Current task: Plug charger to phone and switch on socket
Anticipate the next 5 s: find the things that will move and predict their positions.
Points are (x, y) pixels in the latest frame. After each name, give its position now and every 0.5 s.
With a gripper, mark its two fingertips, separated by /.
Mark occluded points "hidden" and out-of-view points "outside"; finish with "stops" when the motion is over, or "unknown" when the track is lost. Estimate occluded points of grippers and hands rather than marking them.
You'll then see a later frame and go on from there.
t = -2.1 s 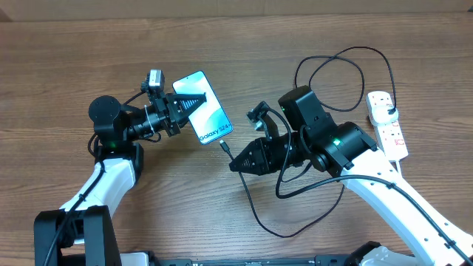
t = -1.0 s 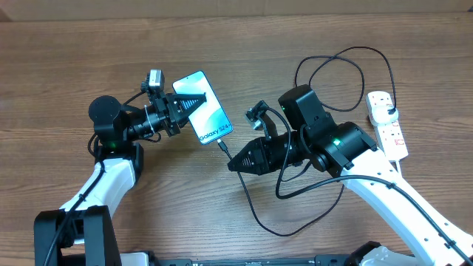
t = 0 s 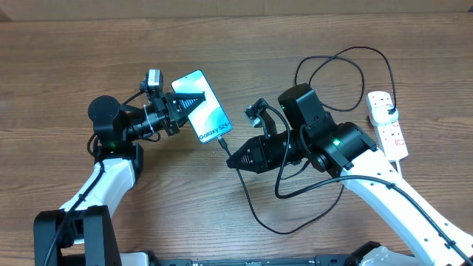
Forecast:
robot's right gripper: (230, 163)/(230, 163) (225, 167)/(226, 167) (233, 167)/(233, 167) (232, 169)/(232, 169) (230, 172)/(230, 172) (228, 173)/(228, 173) (234, 164)/(234, 164) stops

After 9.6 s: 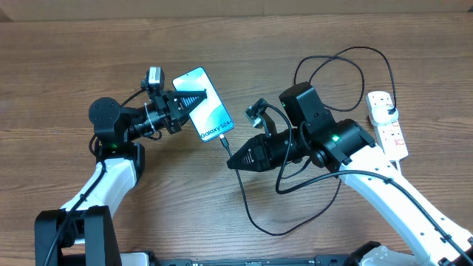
Galaxy smartphone: (203, 104) (203, 104) (204, 104) (204, 105) (204, 105) (203, 105) (204, 106) (204, 108) (204, 107) (202, 105) (196, 97)
black charger cable plug: (225, 140) (223, 141) (222, 143) (223, 144) (223, 144) (223, 142) (222, 145) (222, 146) (223, 144) (223, 141) (220, 132)
robot's right gripper: (231, 164)/(231, 164) (231, 164)/(231, 164) (229, 166)/(229, 166) (230, 166)/(230, 166) (231, 167)/(231, 167) (230, 164)/(230, 164) (229, 162)/(233, 161) (232, 156)/(238, 152) (222, 165)/(233, 157) (226, 148)/(234, 143) (222, 138)/(222, 138)

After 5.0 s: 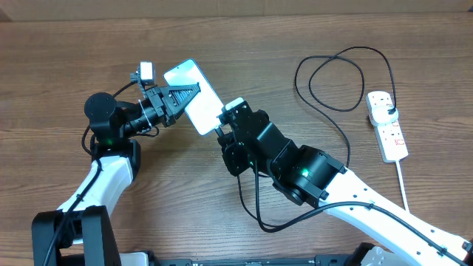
Galaxy smartphone: (196, 97) (195, 95) (208, 102) (220, 109) (213, 135) (211, 145) (210, 149) stops
black charger cable plug: (220, 132) (219, 131) (224, 140) (229, 149) (213, 172) (209, 179) stops
robot's left gripper: (199, 91)/(199, 90) (199, 90)/(199, 90) (211, 94)/(211, 94) (238, 102)/(238, 102) (217, 130)/(217, 130) (214, 144)/(214, 144) (209, 145)/(216, 143) (200, 145)/(218, 141) (191, 145)/(216, 143) (183, 144)/(212, 148) (167, 118)/(203, 124)
robot's right gripper: (222, 138)/(222, 138) (222, 139)/(223, 138) (233, 154)/(263, 137) (288, 160)/(329, 142) (266, 153)/(307, 138) (249, 142)/(289, 130) (253, 148)/(293, 136) stops

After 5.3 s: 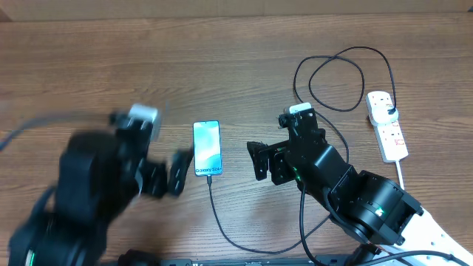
robot's left gripper: (138, 145)/(185, 155) (126, 164)/(171, 165) (135, 160)/(175, 156) (139, 162)/(178, 158) (141, 165)/(180, 161) (144, 168)/(182, 165) (146, 172)/(183, 170) stops
robot's right gripper: (251, 146)/(292, 134) (256, 140)/(283, 132) (357, 139)/(357, 139) (414, 137)/(414, 137) (401, 122)/(401, 122) (406, 125)/(406, 125) (402, 126)/(402, 126) (400, 124)/(400, 124) (397, 124)/(397, 124) stops

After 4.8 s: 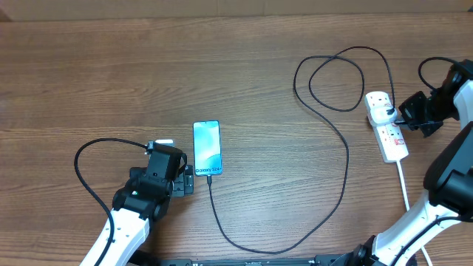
robot's right gripper: (396, 122)/(396, 122) (394, 123)/(394, 123) (394, 123)/(394, 123) (392, 125)/(392, 125) (413, 115)/(413, 115) (401, 125)/(401, 125) (396, 124)/(396, 124) (392, 125)/(392, 125) (390, 128)/(390, 128) (445, 104)/(445, 104) outside

